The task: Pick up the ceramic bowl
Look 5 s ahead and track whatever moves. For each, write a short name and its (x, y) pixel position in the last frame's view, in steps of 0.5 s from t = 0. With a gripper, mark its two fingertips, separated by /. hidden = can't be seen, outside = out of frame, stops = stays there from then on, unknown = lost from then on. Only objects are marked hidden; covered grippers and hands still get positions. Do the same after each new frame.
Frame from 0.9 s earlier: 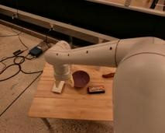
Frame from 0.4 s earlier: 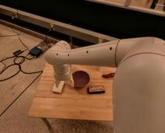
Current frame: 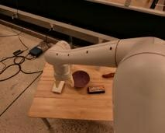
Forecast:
robot's right gripper: (57, 88)/(73, 86) (57, 88)/(73, 86) (57, 88)/(73, 86) (57, 88)/(73, 86) (57, 88)/(73, 86) (57, 88)/(73, 86) (64, 82)/(80, 81) (66, 82)/(80, 80) (68, 81)/(81, 78) (68, 82)/(81, 79) (70, 83)/(82, 80)

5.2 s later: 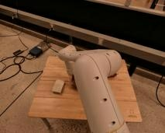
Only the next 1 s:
purple ceramic bowl: (80, 79) (82, 78) (84, 76)
robot's right gripper: (72, 83)/(81, 81) (74, 82)/(75, 81) (75, 78)/(76, 78)

